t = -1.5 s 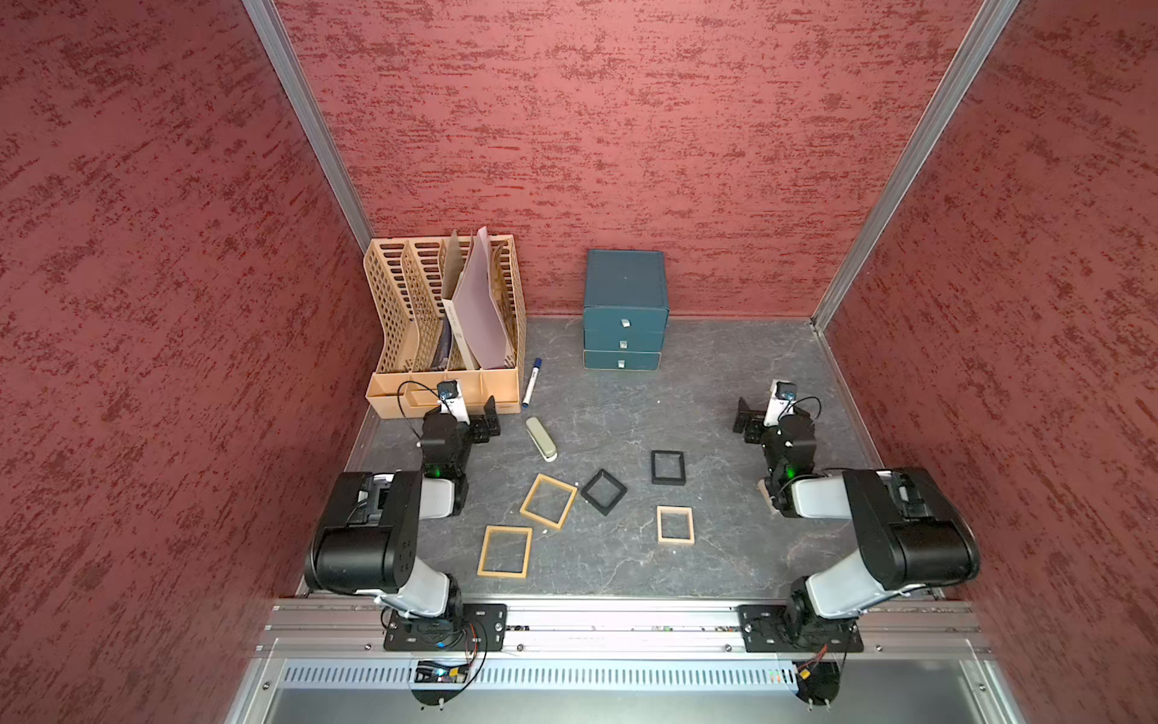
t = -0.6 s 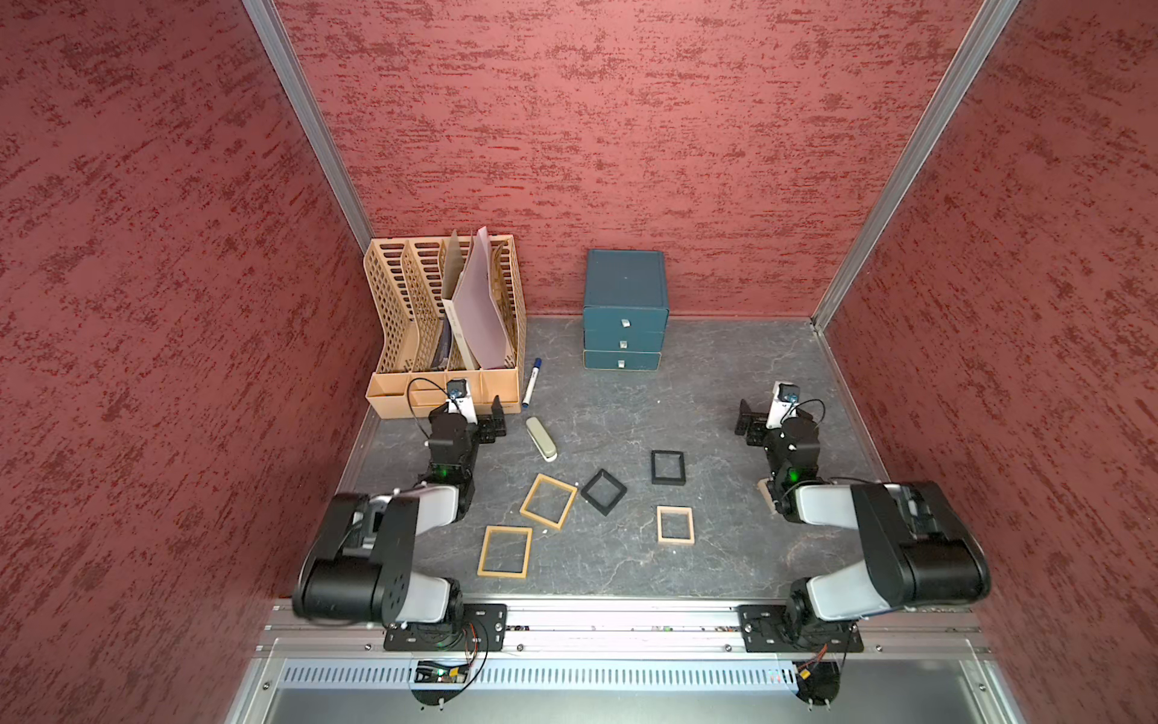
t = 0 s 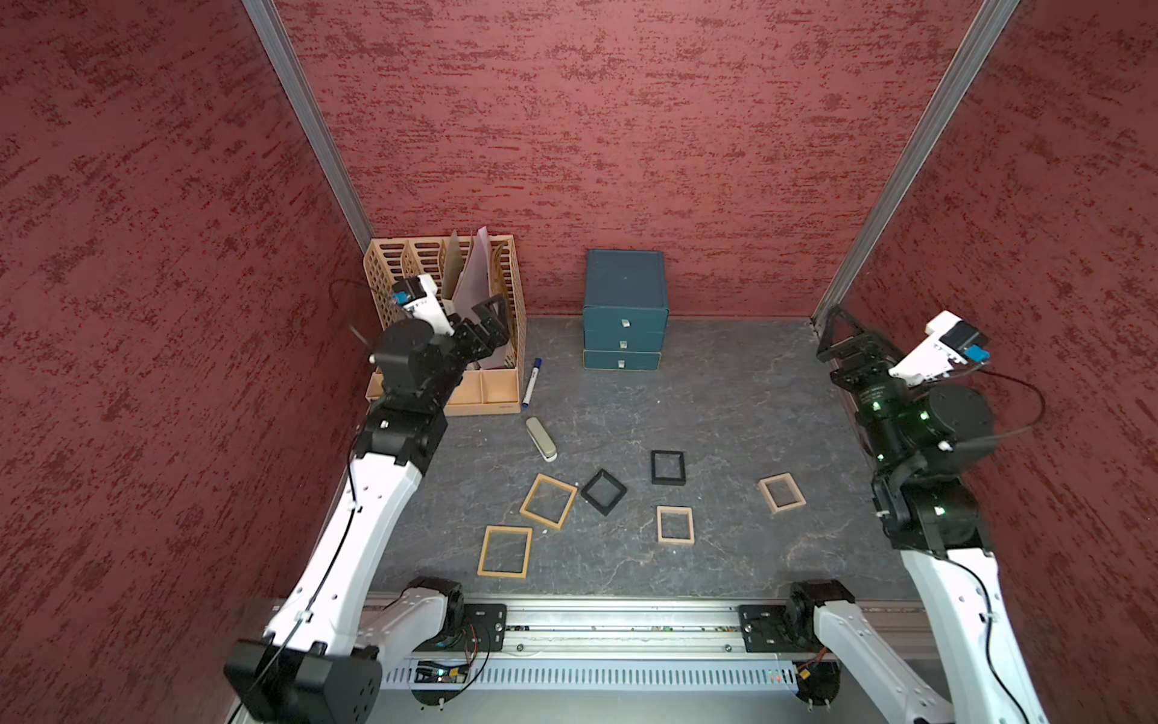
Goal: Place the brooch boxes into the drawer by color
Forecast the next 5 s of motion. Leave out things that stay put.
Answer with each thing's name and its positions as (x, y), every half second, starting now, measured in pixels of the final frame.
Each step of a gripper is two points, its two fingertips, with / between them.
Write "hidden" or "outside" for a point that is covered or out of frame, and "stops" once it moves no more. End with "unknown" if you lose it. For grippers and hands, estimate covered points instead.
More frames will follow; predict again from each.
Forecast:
robot's left gripper: (461, 315)/(503, 298) (515, 319)/(553, 297) (546, 317)/(579, 297) (562, 314)/(589, 298) stops
robot's right gripper: (826, 308)/(861, 332) (750, 344)/(762, 369) (688, 347)/(695, 367) (658, 344)/(662, 361) (646, 344)/(648, 361) (637, 346)/(639, 361) (631, 325)/(631, 339) (627, 316)/(626, 325) (627, 322)/(627, 324) (626, 329)/(626, 329) (625, 351)/(625, 352)

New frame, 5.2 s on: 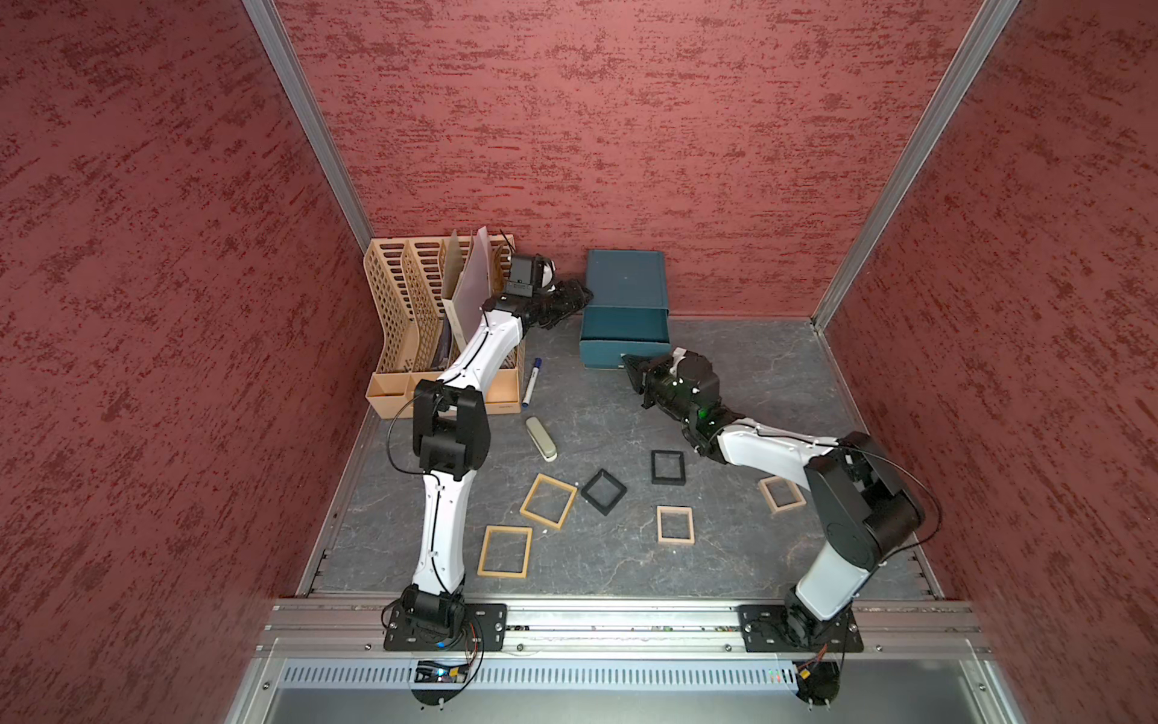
black square brooch box: (668, 467) (668, 467) (668, 467) (668, 467) (668, 467) (668, 467) (668, 467) (668, 467) (668, 467) (669, 456) (671, 430)
robot's left gripper: (569, 311)/(592, 295) (569, 311)/(592, 296) (569, 311)/(593, 295) (566, 315)/(594, 296) (560, 308)/(590, 286) (555, 323)/(585, 301) (541, 361)/(571, 336) (532, 387)/(563, 361) stops
robot's right gripper: (625, 358)/(625, 359) (626, 369)/(626, 370) (626, 369)/(626, 380) (640, 359)/(644, 389) (667, 394)/(696, 420) (668, 442)/(710, 456) (661, 462)/(704, 466) (648, 463)/(691, 464) (649, 466)/(687, 468) (650, 470)/(684, 470) (658, 466)/(691, 466)

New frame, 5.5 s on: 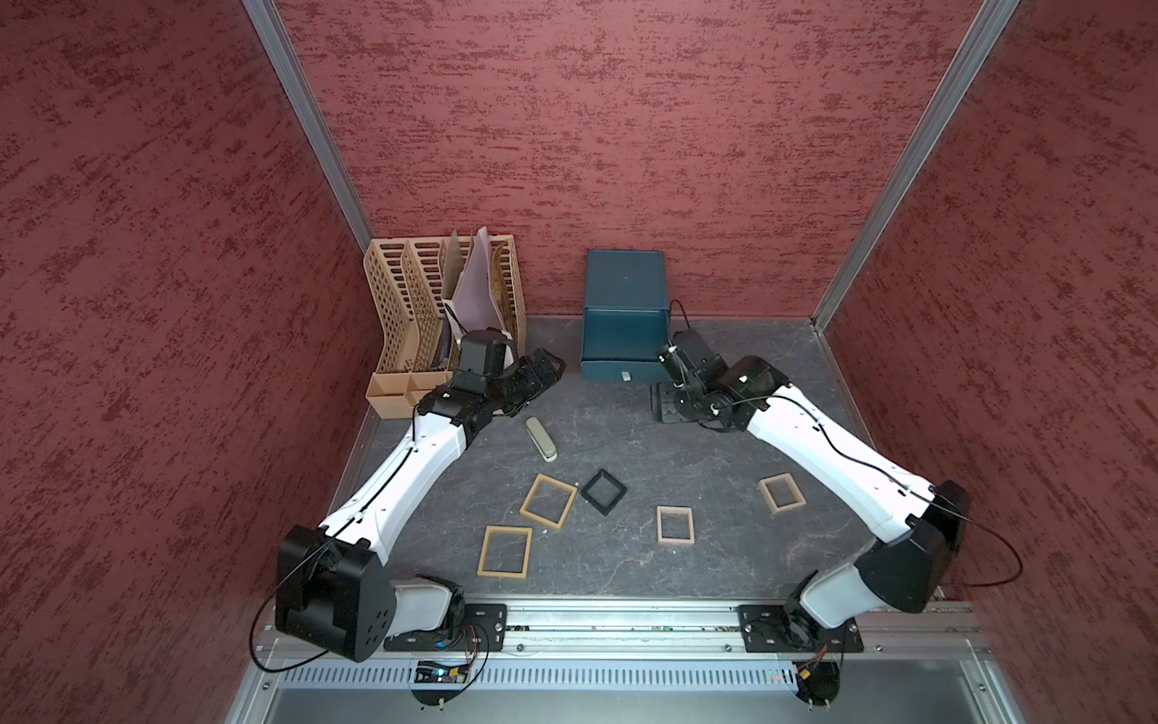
black square brooch box: (673, 404) (651, 359) (648, 336) (646, 332) (644, 335) (644, 338) (644, 342) stops
robot's right gripper: (655, 405)/(692, 402) (635, 359)/(671, 355) (633, 334)/(668, 333) (631, 334)/(664, 333) (633, 334)/(665, 335) (633, 340)/(665, 341) (634, 343)/(666, 344) (634, 344)/(667, 344) (632, 327)/(669, 330) (619, 340)/(663, 331) (596, 442)/(637, 416)

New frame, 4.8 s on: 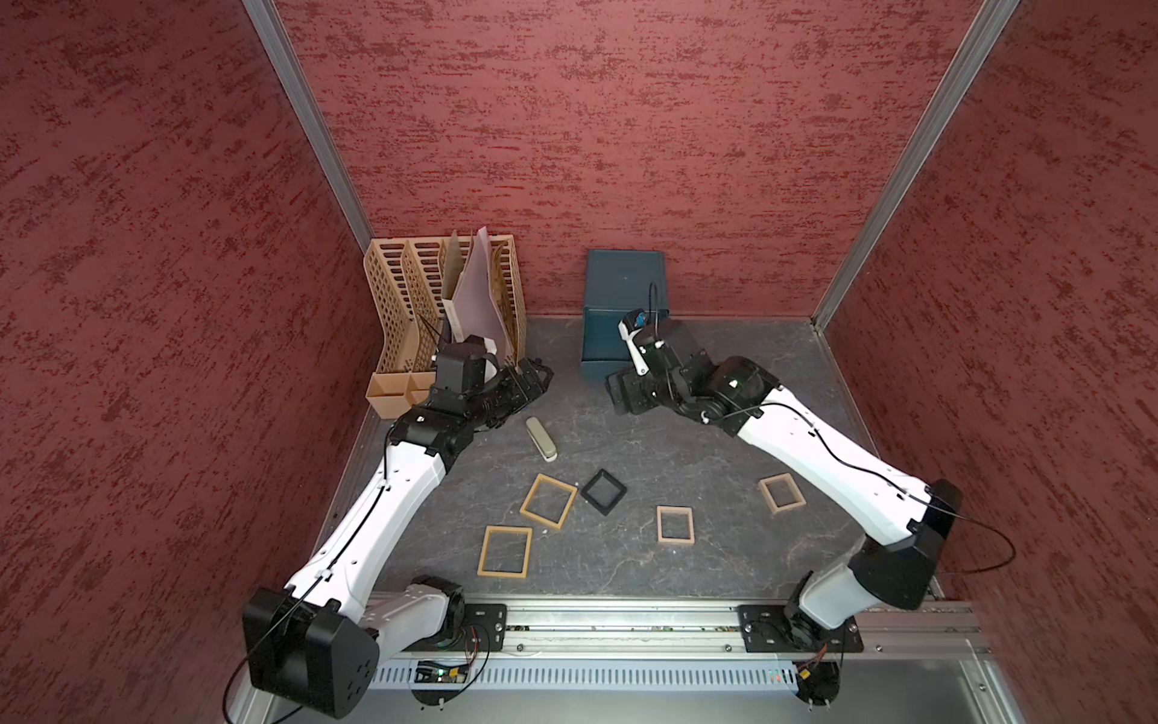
black square brooch box: (603, 491) (603, 491) (603, 491) (603, 492) (603, 494) (606, 486) (604, 440) (612, 402) (613, 377) (614, 352) (615, 335)
robot's right gripper: (608, 388)/(650, 370) (596, 486)/(632, 456) (593, 509)/(625, 480) (591, 511)/(623, 482) (593, 508)/(618, 484) (597, 499)/(623, 478) (589, 442)/(622, 426) (598, 404)/(634, 393) (594, 366)/(631, 359) (602, 343)/(638, 341) (603, 334)/(637, 335)

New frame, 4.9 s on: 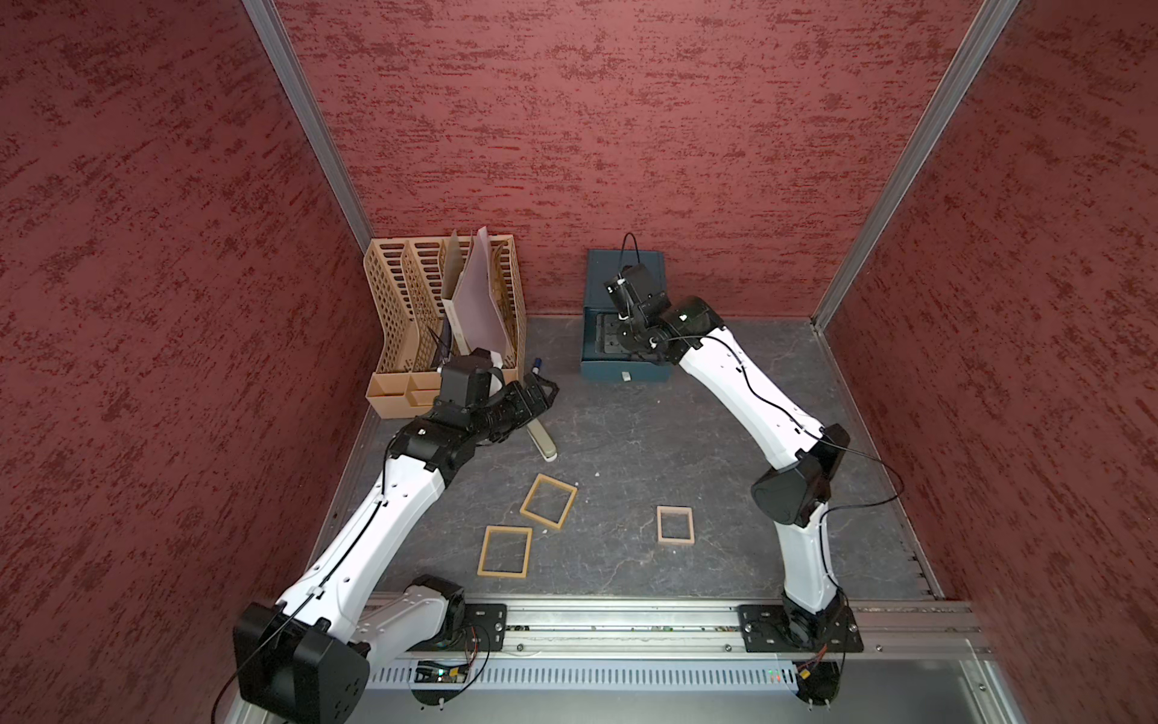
robot's left gripper: (525, 412)/(557, 389) (524, 409)/(556, 386) (524, 409)/(556, 386) (524, 409)/(556, 385) (524, 407)/(556, 384) (524, 407)/(556, 384) (523, 405)/(556, 382) (526, 390)/(557, 366) (540, 349)/(568, 326) (558, 323)/(584, 304) (564, 308)/(588, 290)
robot's right gripper: (602, 333)/(637, 334) (602, 331)/(635, 334) (598, 335)/(630, 340) (595, 337)/(626, 342) (595, 341)/(625, 347) (594, 341)/(626, 347) (591, 335)/(624, 342) (615, 310)/(644, 319) (637, 361)/(656, 375) (648, 387)/(659, 404) (647, 399)/(655, 417)

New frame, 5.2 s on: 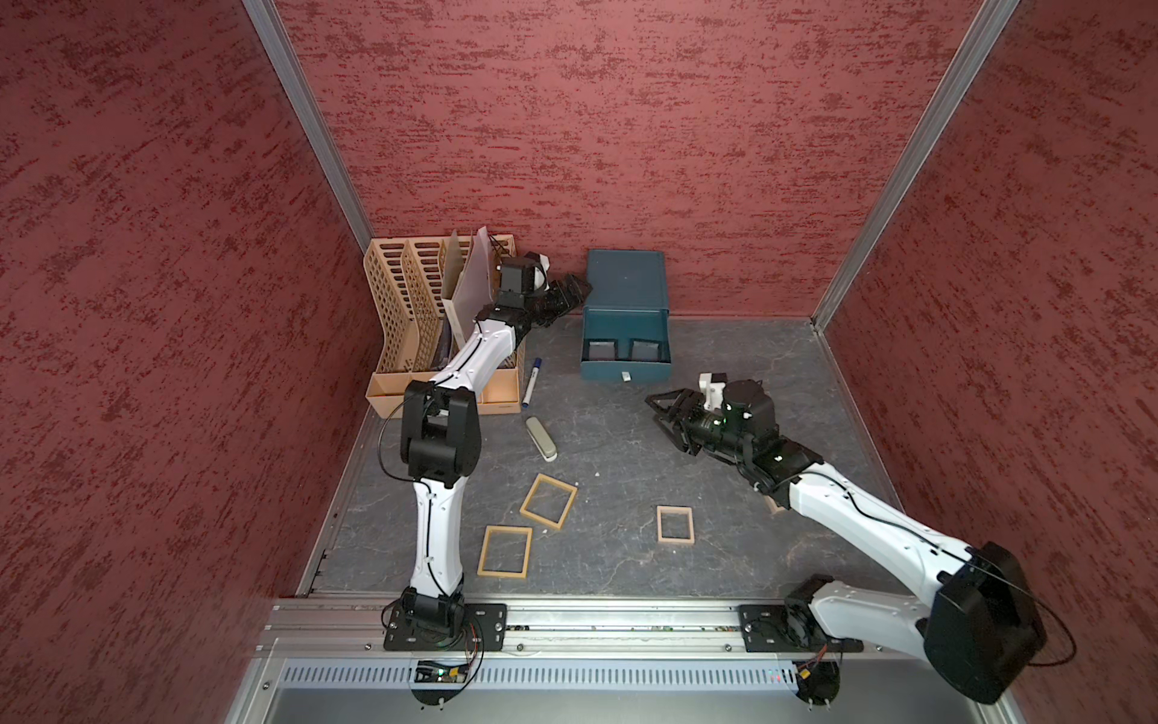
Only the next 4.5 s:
black square brooch box: (644, 349) (644, 349) (644, 349) (644, 349) (644, 349) (644, 349) (644, 349) (645, 343) (646, 332) (644, 321)
black square brooch box: (603, 349) (603, 349) (603, 349) (603, 349) (603, 349) (603, 349) (602, 349) (602, 343) (604, 332) (604, 321)
robot's right gripper: (647, 399)/(653, 417) (646, 402)/(650, 419) (635, 395)/(637, 410) (634, 384)/(633, 396) (630, 372)/(629, 382) (629, 373)/(628, 378) (627, 375)/(627, 376) (629, 369)/(629, 369) (630, 352)/(630, 353) (631, 341)/(631, 342)

